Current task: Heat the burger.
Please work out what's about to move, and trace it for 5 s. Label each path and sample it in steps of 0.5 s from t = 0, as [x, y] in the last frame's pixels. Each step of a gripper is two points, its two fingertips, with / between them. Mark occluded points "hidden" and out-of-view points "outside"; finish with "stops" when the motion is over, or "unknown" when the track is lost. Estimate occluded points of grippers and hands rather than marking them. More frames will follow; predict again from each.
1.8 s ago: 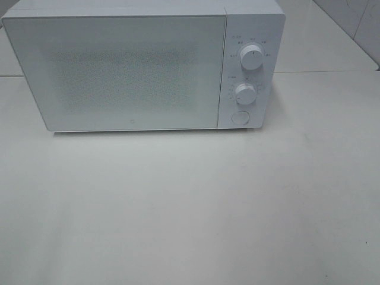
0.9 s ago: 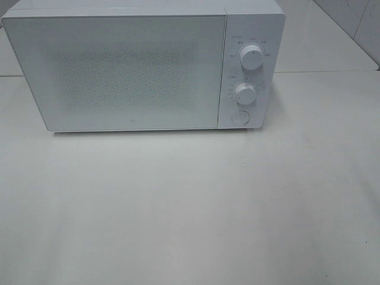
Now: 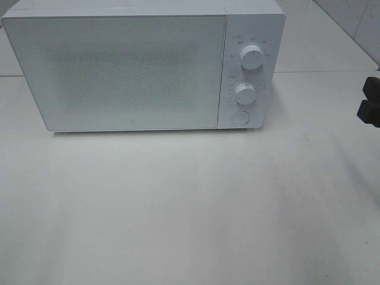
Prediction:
black robot gripper: [368, 80]/[371, 80] [320, 111]/[324, 111] [272, 114]/[276, 114] [242, 110]/[246, 110] [238, 110]/[241, 110] [246, 110]/[248, 112] [251, 113]/[252, 116] [248, 123]/[248, 127] [241, 123]/[241, 127] [241, 115]/[241, 119] [239, 116]/[239, 119]

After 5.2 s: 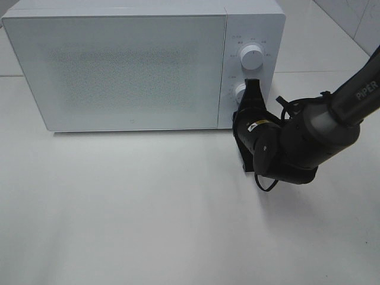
white microwave door: [121, 74] [121, 74] [121, 74] [107, 103] [64, 133] [31, 152] [25, 154] stops
black robot gripper: [239, 116]/[239, 119] [239, 115]/[239, 119] [239, 115]/[239, 118] [239, 115]/[239, 118] [239, 113]/[239, 116] [240, 110]/[240, 114] [242, 112]/[243, 116] [239, 125]/[241, 128] [246, 137]/[248, 141] [239, 140]/[239, 144] [244, 116]/[248, 131]

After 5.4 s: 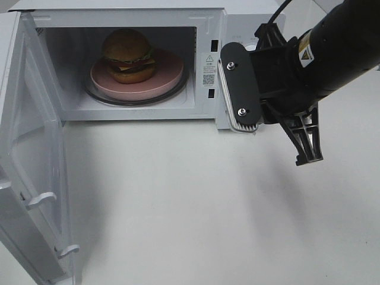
pink plate: [137, 74] [137, 74] [137, 74] [137, 74] [137, 74] [137, 74] [137, 74] [137, 74] [140, 76] [145, 79] [145, 82]
burger: [129, 56] [129, 56] [129, 56] [129, 56] [129, 56] [129, 56] [129, 56] [129, 56] [134, 57] [138, 59] [137, 62]
black robot gripper: [248, 97]/[255, 121] [219, 90]/[230, 131] [187, 86]/[197, 132] [166, 80]/[175, 121] [150, 78]/[158, 114] [142, 78]/[147, 111] [143, 81]/[148, 110] [145, 88]/[147, 103] [147, 94]/[148, 101] [149, 96]/[150, 104] [151, 100]/[152, 107]

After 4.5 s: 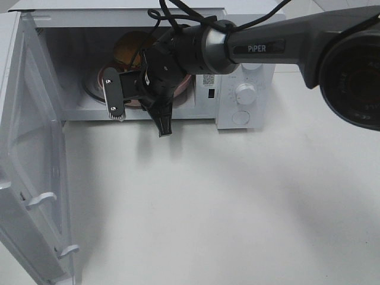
pink plate: [145, 78] [145, 82] [142, 91] [149, 103] [165, 105] [193, 110] [236, 120] [285, 131] [336, 129] [375, 129] hidden
burger: [138, 59] [137, 62] [132, 68] [137, 80] [153, 79] [181, 79] [226, 86] [280, 94] [340, 98] [379, 104] hidden
black robot gripper: [149, 96]/[150, 103] [150, 100]/[152, 107] [153, 109]/[156, 116] [166, 121]/[168, 128] [186, 124]/[189, 132] [220, 130]/[223, 139] [268, 143]/[271, 152] [320, 156]/[323, 166] [364, 154]/[365, 163] [379, 154]/[379, 163] outside

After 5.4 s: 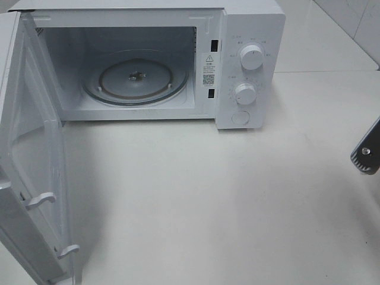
black robot gripper: outside outside outside [379, 205]/[376, 211] [374, 206]/[366, 213] [368, 205]/[353, 218] [365, 201]/[337, 225] [379, 219]/[360, 249] [379, 240]/[373, 246] outside outside

